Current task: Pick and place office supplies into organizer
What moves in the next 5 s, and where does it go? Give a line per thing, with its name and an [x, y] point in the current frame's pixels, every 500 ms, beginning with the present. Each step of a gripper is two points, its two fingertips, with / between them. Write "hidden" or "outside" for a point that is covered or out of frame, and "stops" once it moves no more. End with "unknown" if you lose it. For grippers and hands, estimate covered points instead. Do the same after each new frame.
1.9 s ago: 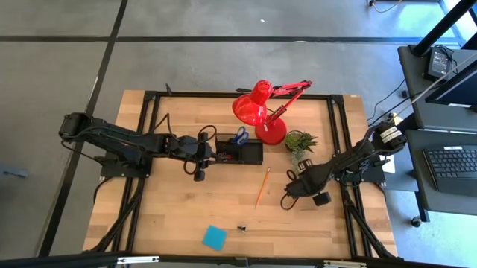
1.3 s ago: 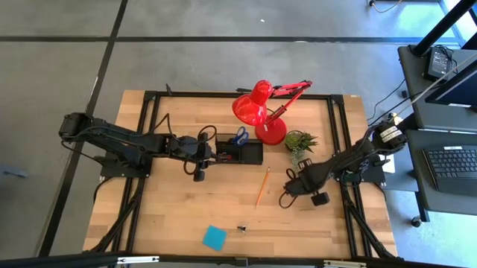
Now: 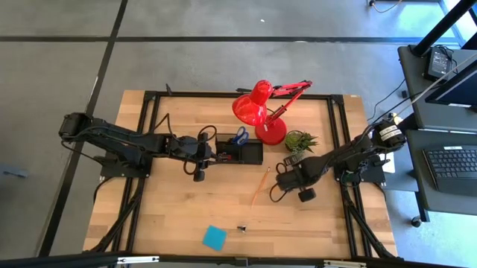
orange pencil: hidden [244, 217] [242, 227] [242, 227] [242, 227] [242, 227] [242, 227] [242, 227] [242, 226] [242, 224] [243, 219]
orange pencil: [260, 187] [242, 173] stops
robot's left gripper: [220, 159]/[220, 162] [221, 160]/[221, 163] [220, 162]/[220, 165] [220, 162]/[220, 165] [224, 177]/[222, 181] [227, 186]/[224, 194] [226, 201]/[223, 209] [226, 221]/[222, 229] [226, 216]/[223, 225] [224, 219]/[224, 222] [223, 218]/[223, 218]
robot's right gripper: [291, 181]/[291, 181] [263, 191]/[263, 191] [263, 191]/[263, 191] [264, 183]/[264, 183] [264, 186]/[263, 186] [262, 186]/[262, 186] [260, 187]/[260, 186] [258, 187]/[258, 186] [257, 187]/[257, 186] [255, 192]/[255, 191] [262, 200]/[262, 199]

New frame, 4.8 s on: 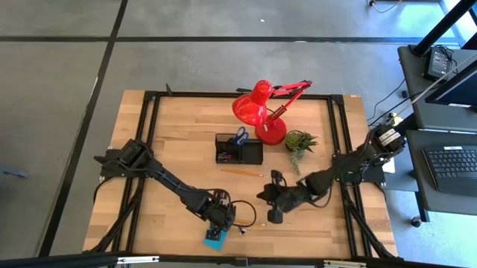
orange pencil: [242, 223] [244, 213] [247, 196] stops
robot's left gripper: [223, 220]/[223, 220] [225, 213]/[225, 213] [231, 199]/[231, 199] [231, 198]/[231, 198] [231, 199]/[231, 199] stops
robot's right gripper: [257, 197]/[257, 196] [270, 196]/[271, 195] [269, 197]/[269, 196] [270, 200]/[271, 193] [270, 203]/[271, 192] [267, 202]/[268, 192] [264, 204]/[265, 194] [263, 203]/[264, 195] [264, 202]/[264, 195] [263, 201]/[264, 194] [260, 199]/[261, 192]

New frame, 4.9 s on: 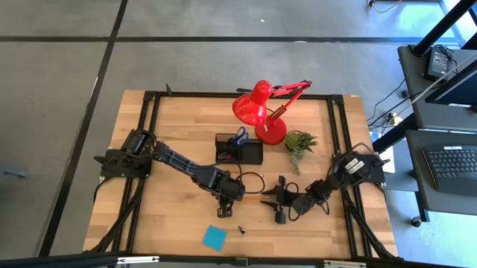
robot's right gripper: [261, 199]/[262, 192] [260, 202]/[261, 194] [261, 207]/[261, 200] [261, 206]/[261, 199] [260, 205]/[260, 200] [260, 206]/[260, 200] [261, 209]/[261, 200] [261, 208]/[261, 199] [261, 206]/[261, 200] stops

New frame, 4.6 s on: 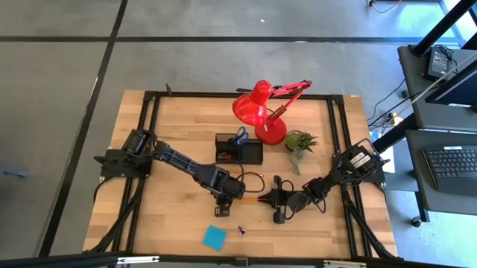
orange pencil: [246, 199] [246, 199] [246, 198] [244, 194] [242, 191] [239, 189] [238, 187] stops
robot's left gripper: [226, 200]/[226, 201] [229, 197]/[228, 201] [222, 199]/[221, 203] [220, 198]/[220, 203] [220, 199]/[219, 203] [211, 195]/[211, 199] [221, 184]/[221, 190] [223, 179]/[223, 187] [222, 187]/[222, 187] [221, 187]/[221, 188] [219, 184]/[219, 184]
robot's right gripper: [261, 203]/[261, 201] [261, 203]/[261, 201] [262, 201]/[262, 200] [262, 199]/[262, 198] [260, 201]/[260, 200] [263, 189]/[263, 188] [257, 185]/[256, 184] [251, 186]/[251, 185] [251, 186]/[251, 185] [252, 189]/[251, 182] [262, 195]/[261, 180]

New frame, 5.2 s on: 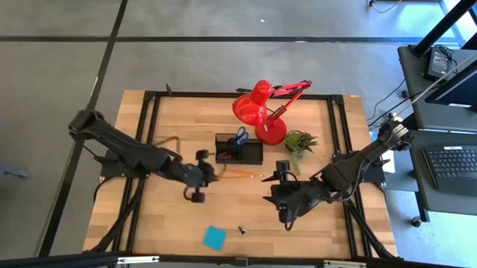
orange pencil: [233, 176] [224, 174] [222, 178] [222, 178] [225, 180] [226, 174] [232, 162] [235, 149] [242, 138] stops
robot's left gripper: [219, 178]/[219, 179] [220, 177]/[220, 178] [224, 180]/[224, 180] [224, 180]/[224, 180] [224, 179]/[224, 181] [223, 172]/[222, 181] [210, 163]/[211, 171] stops
robot's right gripper: [264, 196]/[263, 181] [256, 192]/[256, 176] [232, 180]/[234, 164] [230, 183]/[230, 173] [230, 183]/[230, 182] [230, 175]/[230, 174] [233, 163]/[233, 162] [234, 149]/[234, 148] [249, 139]/[249, 138] [250, 134]/[250, 133] [242, 135]/[242, 134]

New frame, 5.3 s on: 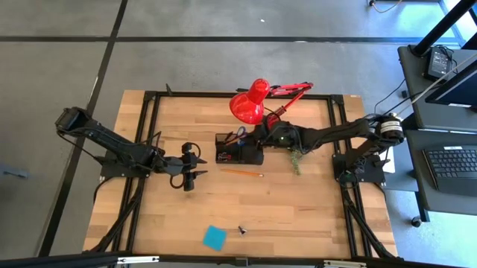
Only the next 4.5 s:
robot's left gripper: [207, 163]/[208, 171] [207, 163]/[208, 171] [207, 163]/[208, 171] [207, 163]/[208, 171] [207, 168]/[207, 175] [213, 177]/[212, 185] [226, 202]/[222, 210] [239, 218]/[233, 227] [243, 222]/[236, 230] [246, 225]/[240, 233]
robot's right gripper: [240, 138]/[240, 137] [237, 141]/[238, 139] [237, 144]/[239, 137] [243, 142]/[245, 134] [252, 168]/[252, 159] [260, 204]/[258, 195] [260, 211]/[259, 202] stops

